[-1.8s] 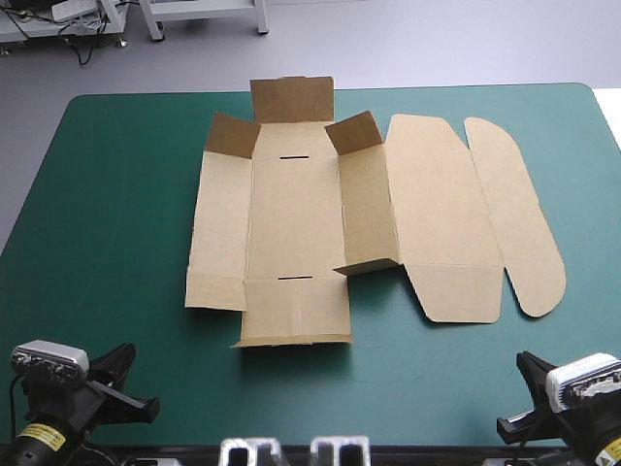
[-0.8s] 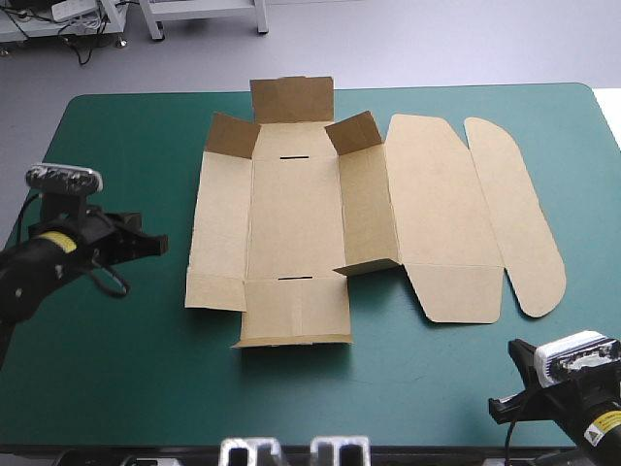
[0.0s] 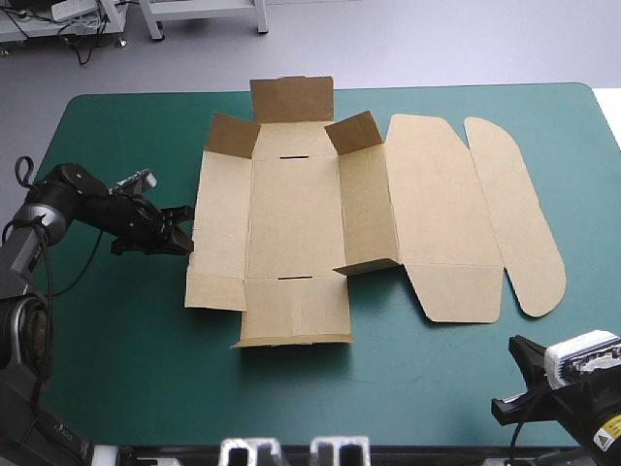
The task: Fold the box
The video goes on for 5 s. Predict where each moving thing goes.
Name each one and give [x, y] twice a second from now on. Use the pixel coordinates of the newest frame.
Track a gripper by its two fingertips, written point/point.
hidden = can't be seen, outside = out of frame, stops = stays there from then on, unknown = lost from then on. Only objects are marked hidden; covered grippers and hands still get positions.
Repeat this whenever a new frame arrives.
brown cardboard box: [366, 217] [366, 217] [368, 217] [372, 217] [354, 194] [343, 193] [343, 245] [344, 295] [357, 299] [369, 302] [381, 306]
left gripper: [193, 247]/[188, 252] [204, 244]/[181, 256] [239, 247]/[208, 258] [239, 247]/[231, 250] [210, 189]/[205, 191] [199, 170]/[195, 173] [241, 184]/[237, 181] [282, 197]/[279, 188] [294, 197]/[292, 189] [307, 196]/[305, 189] [319, 196]/[318, 189]
right gripper: [510, 339]/[517, 336] [508, 346]/[516, 343] [508, 346]/[516, 343] [508, 346]/[516, 343] [508, 347]/[516, 344] [508, 344]/[515, 341] [511, 312]/[519, 309] [514, 280]/[522, 276] [512, 233]/[518, 232] [510, 186]/[513, 188] [508, 141]/[509, 146]

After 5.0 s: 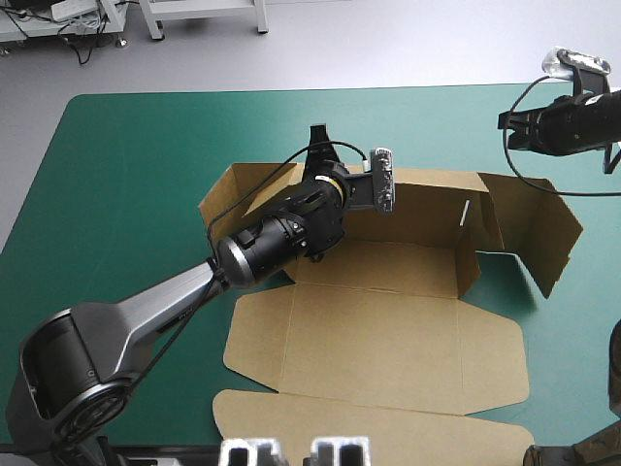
brown cardboard box: [381, 306] [382, 306] [374, 310] [372, 310] stops
left gripper: [319, 196]/[318, 189] [320, 196]/[319, 189] [321, 197]/[320, 190] [322, 196]/[321, 189] [323, 195]/[322, 187] [323, 193]/[323, 185] [323, 193]/[323, 185] [323, 193]/[323, 185] [328, 197]/[329, 178] [333, 200]/[335, 171] [338, 204]/[341, 164]
right gripper: [508, 141]/[509, 146] [502, 161]/[503, 166] [502, 189]/[504, 194] [506, 226]/[506, 231] [496, 238]/[497, 244] [487, 251]/[488, 256] [471, 256]/[472, 263] [455, 254]/[456, 261] [461, 243]/[464, 252] [466, 233]/[472, 244] [472, 222]/[480, 236]

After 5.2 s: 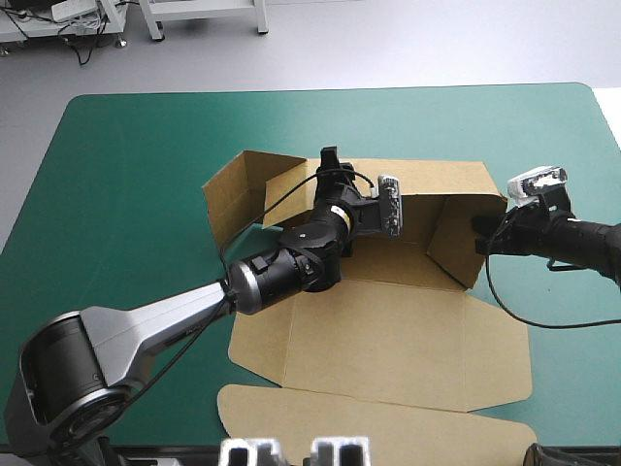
brown cardboard box: [369, 307] [371, 304] [374, 299] [363, 298] [369, 305] [367, 306] [365, 308] [363, 310] [365, 311] [364, 310] [345, 280]
left gripper: [341, 203]/[346, 165] [356, 173]/[371, 140] [203, 100]/[220, 76] [107, 139]/[117, 137] [95, 198]/[100, 202] [103, 212]/[107, 216] [112, 225]/[115, 229] [120, 238]/[124, 241] [116, 241]/[120, 244] [108, 238]/[112, 242] [102, 199]/[104, 204]
right gripper: [473, 222]/[481, 236] [474, 221]/[482, 235] [481, 220]/[488, 229] [460, 204]/[472, 209] [442, 196]/[453, 198] [444, 200]/[456, 201] [447, 205]/[460, 205] [450, 210]/[465, 209] [444, 215]/[457, 215] [439, 217]/[451, 218] [441, 185]/[453, 188]

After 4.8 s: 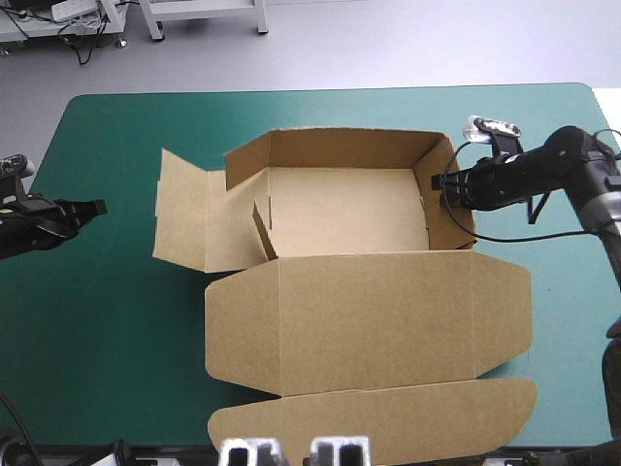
brown cardboard box: [351, 294] [332, 251] [339, 228] [350, 228] [349, 232] [345, 235] [341, 239] [315, 249] [287, 266] [278, 269] [278, 290]
left gripper: [91, 211]/[93, 215] [125, 176]/[127, 181] [166, 163]/[167, 169] [193, 167]/[194, 174] [202, 171]/[203, 178] [208, 173]/[209, 180] [213, 176]/[215, 183] [210, 187]/[210, 194] [181, 197]/[181, 203] [165, 198]/[164, 205] [199, 197]/[179, 202]
right gripper: [441, 198]/[452, 201] [441, 157]/[455, 161] [441, 139]/[456, 144] [440, 131]/[455, 136] [431, 130]/[445, 135] [419, 132]/[434, 137] [408, 134]/[423, 139] [373, 150]/[388, 153] [340, 166]/[352, 168] [333, 167]/[346, 169] [361, 190]/[371, 192]

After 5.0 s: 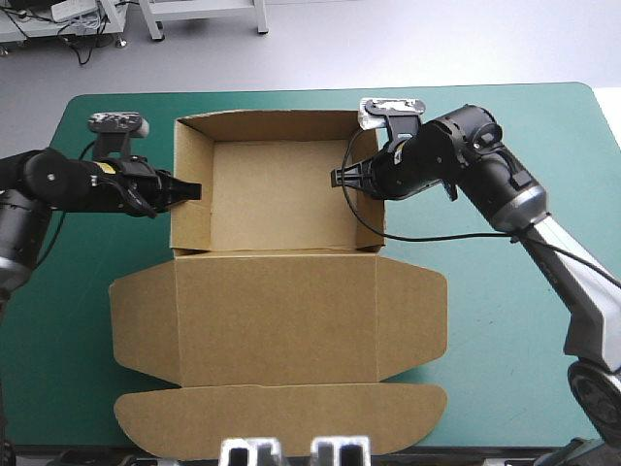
brown cardboard box: [278, 289] [302, 315] [300, 318] [298, 320] [295, 322] [298, 320] [298, 320] [300, 321] [304, 322] [316, 319] [382, 293]
left gripper: [198, 196]/[178, 201] [228, 222]/[214, 224] [234, 221]/[217, 223] [240, 219]/[218, 222] [245, 218]/[219, 221] [239, 178]/[213, 181] [183, 142]/[158, 143] [136, 193]/[113, 193] [123, 294]/[106, 295] [111, 382]/[99, 383] [105, 382]/[95, 383]
right gripper: [360, 189]/[371, 191] [380, 217]/[389, 218] [377, 217]/[393, 218] [374, 216]/[396, 217] [371, 216]/[400, 217] [370, 185]/[401, 185] [375, 172]/[406, 173] [379, 181]/[405, 182] [381, 201]/[398, 201] [392, 218]/[402, 218] [469, 212]/[483, 215]

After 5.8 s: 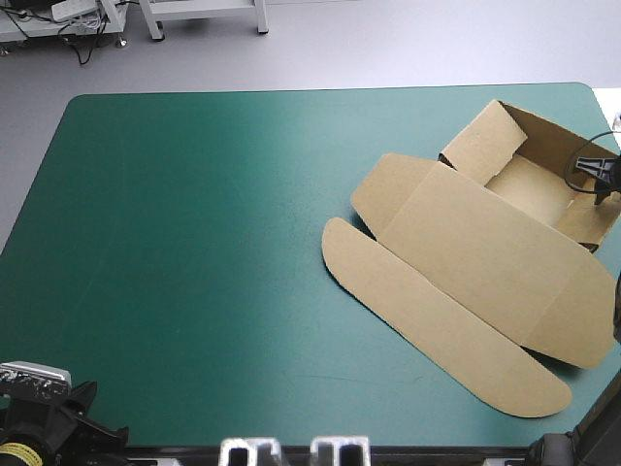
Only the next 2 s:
left gripper: [95, 382]/[88, 383] [116, 374]/[109, 373] [127, 372]/[120, 370] stops
right gripper: [597, 203]/[619, 209] [557, 204]/[583, 202] [535, 266]/[556, 261] [524, 365]/[536, 363] [524, 365]/[536, 363]

